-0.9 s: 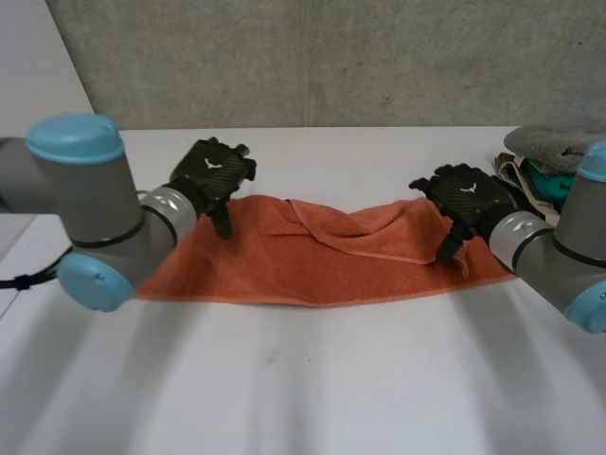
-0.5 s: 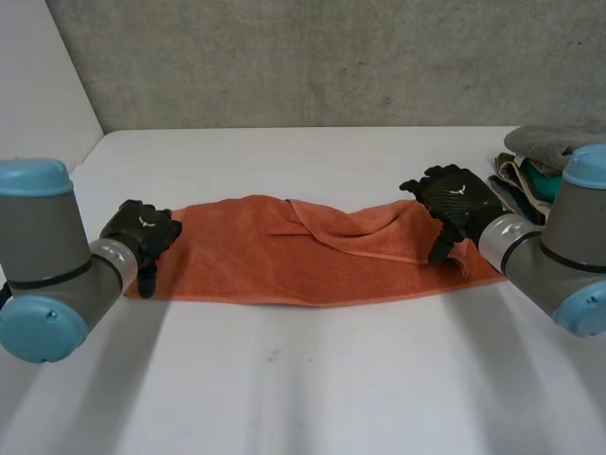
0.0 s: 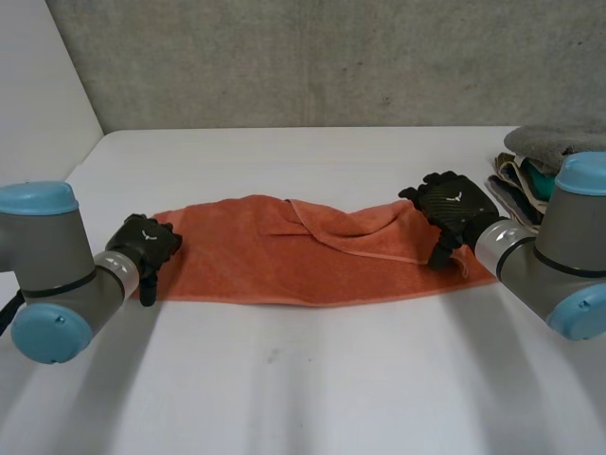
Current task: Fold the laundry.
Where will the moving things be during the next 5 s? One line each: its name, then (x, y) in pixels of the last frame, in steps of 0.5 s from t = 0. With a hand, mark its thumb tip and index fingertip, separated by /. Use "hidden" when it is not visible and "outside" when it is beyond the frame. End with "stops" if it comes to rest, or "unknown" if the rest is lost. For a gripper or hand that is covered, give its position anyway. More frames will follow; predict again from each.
orange towel: (317, 253) (317, 253) (318, 253) (319, 252) (319, 252) (318, 252) (317, 252) (318, 250) (381, 201) (314, 66) (306, 140)
left robot hand: (148, 303)/(178, 245) (150, 292)/(179, 236) (164, 289)/(191, 241) (179, 286)/(203, 246) (190, 285)/(213, 249) (185, 294)/(219, 240) (179, 291)/(218, 224) (179, 247)/(211, 174) (250, 246)/(276, 190) (195, 64)/(202, 40) (179, 163)/(190, 137)
right robot hand: (435, 265)/(400, 195) (432, 270)/(398, 199) (434, 268)/(401, 197) (437, 265)/(404, 194) (444, 267)/(412, 198) (469, 284)/(442, 225) (470, 279)/(452, 238) (456, 217)/(449, 198) outside (479, 20)/(471, 6) (466, 113)/(456, 94)

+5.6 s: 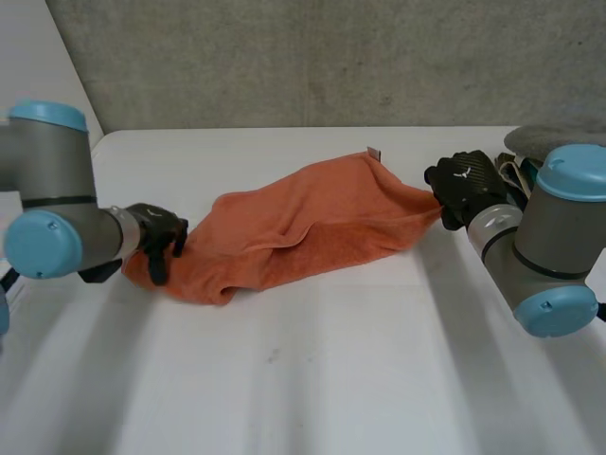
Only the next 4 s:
orange towel: (295, 228) (298, 57) (290, 216) (284, 219) (279, 216) (304, 174) (313, 200) (303, 8) (312, 194)
left robot hand: (159, 282)/(177, 254) outside (151, 275)/(162, 250) (137, 250)/(154, 205) (125, 244)/(138, 215) (67, 173)/(74, 154) (98, 132)/(104, 114) outside (134, 226)/(147, 199)
right robot hand: (450, 226)/(437, 200) (505, 30)/(498, 15) (470, 222)/(459, 196) (466, 235)/(454, 207) (494, 211)/(483, 186) outside (538, 125)/(526, 104) outside (496, 222)/(486, 196)

